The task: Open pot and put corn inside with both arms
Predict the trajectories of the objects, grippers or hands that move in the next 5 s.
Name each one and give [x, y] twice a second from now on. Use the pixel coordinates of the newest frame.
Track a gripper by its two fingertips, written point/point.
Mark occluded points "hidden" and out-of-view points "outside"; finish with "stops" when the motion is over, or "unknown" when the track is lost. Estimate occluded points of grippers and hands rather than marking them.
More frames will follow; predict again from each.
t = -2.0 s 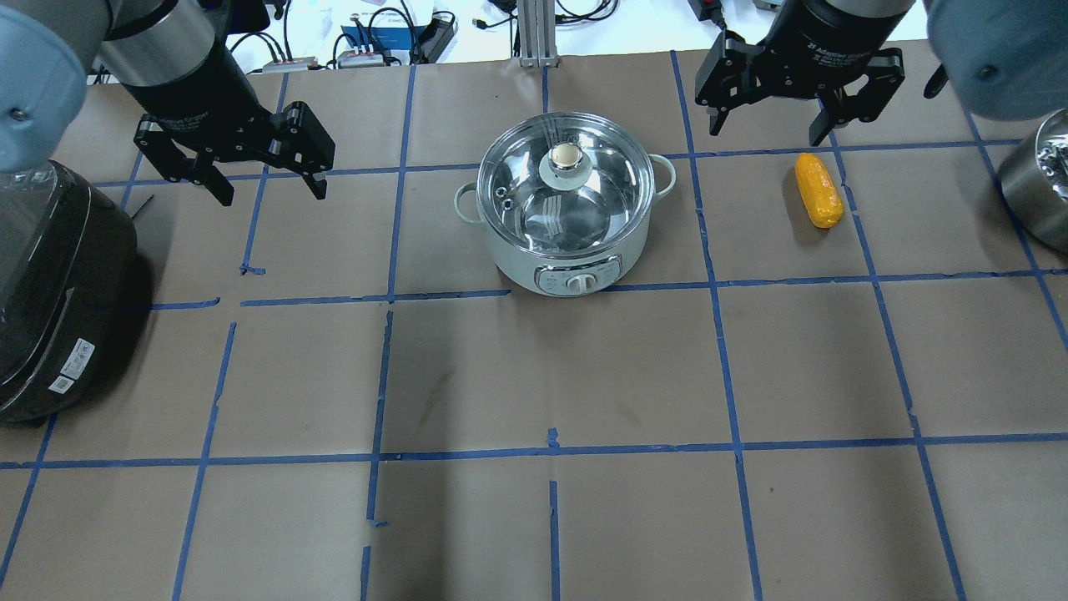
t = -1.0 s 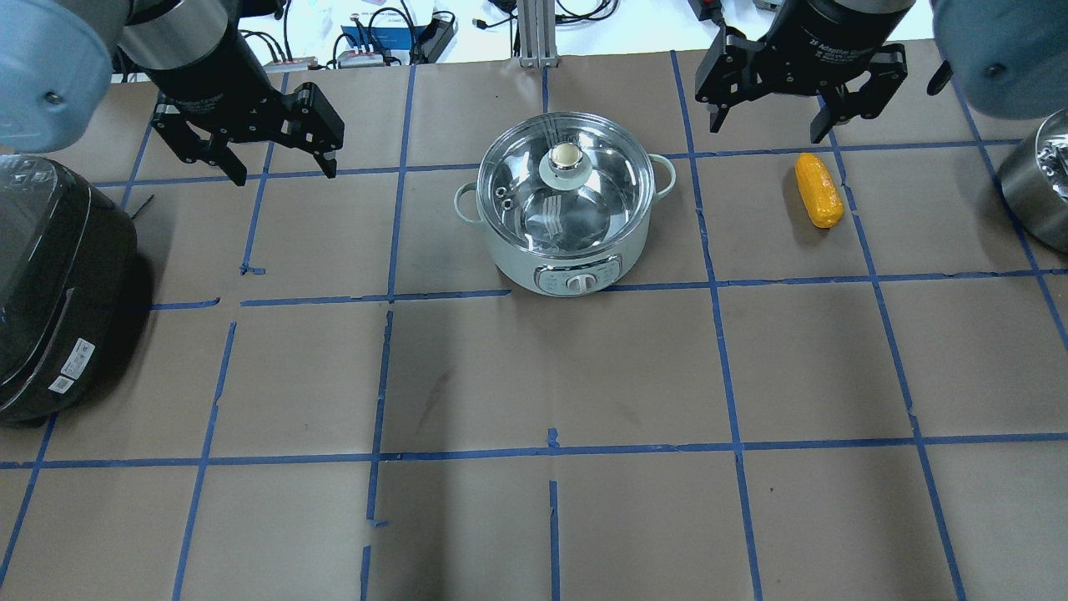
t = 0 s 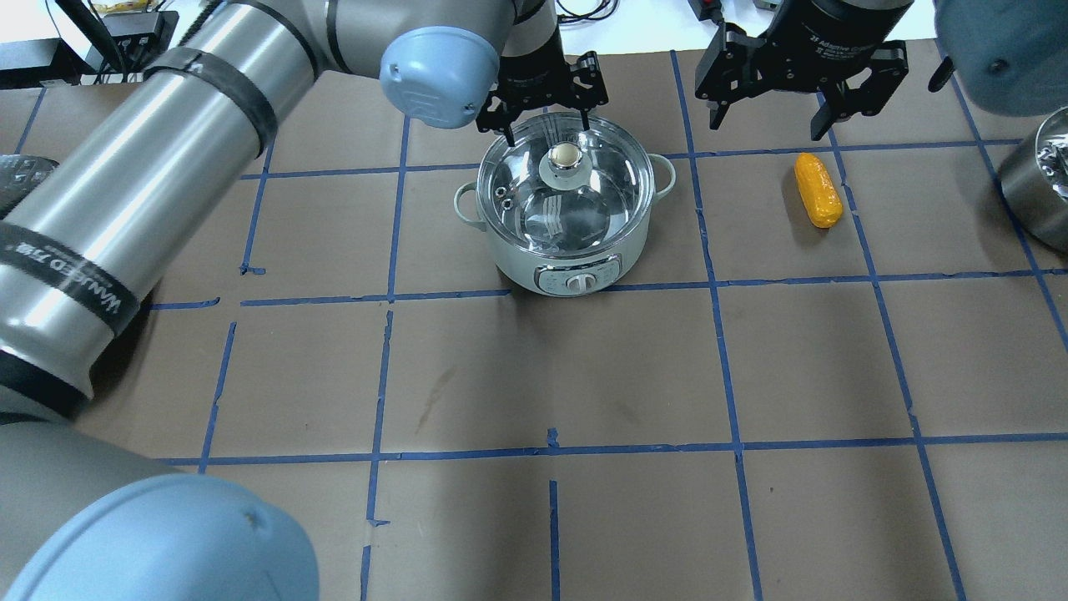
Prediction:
glass pot lid: [564, 179] [564, 179] [564, 179] [560, 170] [495, 146] [354, 131] [308, 182] [316, 204] [322, 215] stops
robot's left gripper: [510, 139]/[578, 123] [528, 162]/[593, 148] [531, 169]/[589, 157] [544, 167]/[578, 160] [496, 123]/[534, 117] [306, 111]/[341, 109] [286, 167]/[316, 168] [291, 190]/[322, 191] [271, 179]/[329, 178] [252, 179]/[323, 177] [248, 196]/[327, 197]
robot's right gripper: [718, 122]/[809, 132] [716, 122]/[808, 132] [715, 123]/[807, 133] [710, 127]/[802, 137] [707, 132]/[799, 141] [706, 132]/[798, 140] [705, 130]/[798, 138] [705, 133]/[798, 141] [705, 136]/[797, 144] stops

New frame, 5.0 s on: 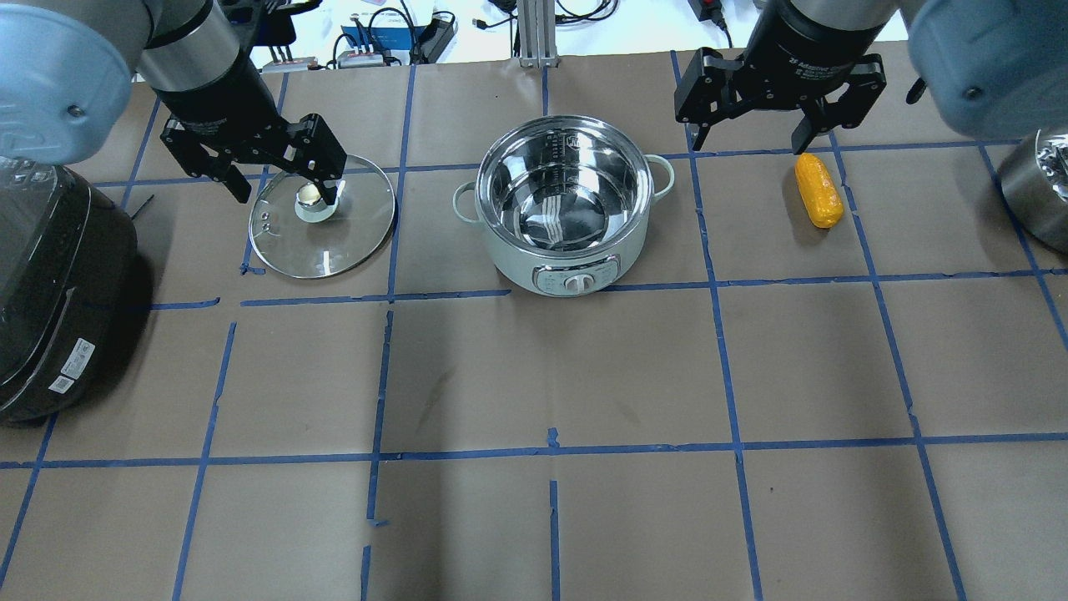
yellow corn cob: [818, 190] [818, 190] [818, 190] [818, 190] [818, 190] [818, 190] [808, 180] [684, 149] [594, 175] [557, 196] [558, 210]
robot's right gripper: [700, 141]/[791, 146] [700, 148]/[792, 153] [717, 145]/[801, 150] [762, 149]/[828, 153] [788, 168]/[844, 161] [798, 191]/[838, 186] [803, 178]/[826, 175] [670, 146]/[695, 143] [560, 171]/[585, 171] [547, 198]/[570, 198] [549, 210]/[574, 209]

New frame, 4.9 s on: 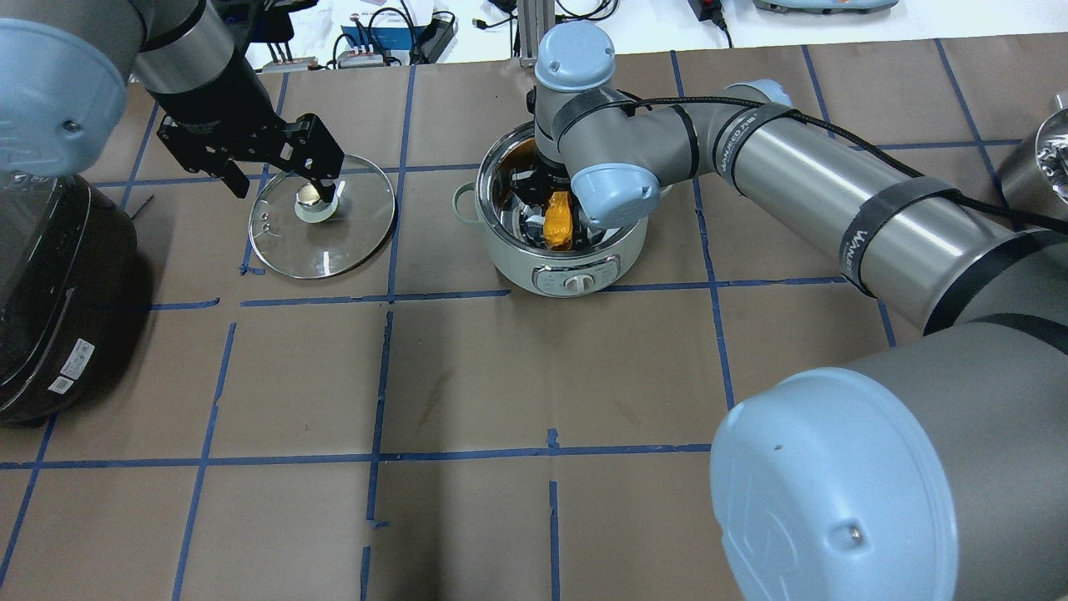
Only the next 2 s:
robot's left gripper: [247, 191]/[326, 195] [245, 185]/[319, 185] [267, 161]/[334, 160] [278, 140]/[342, 140] [241, 164]/[319, 163]
robot's right gripper: [549, 209]/[572, 209] [545, 184]/[604, 184] [640, 151]/[721, 156] [713, 186]/[809, 187] [733, 189]/[831, 181]

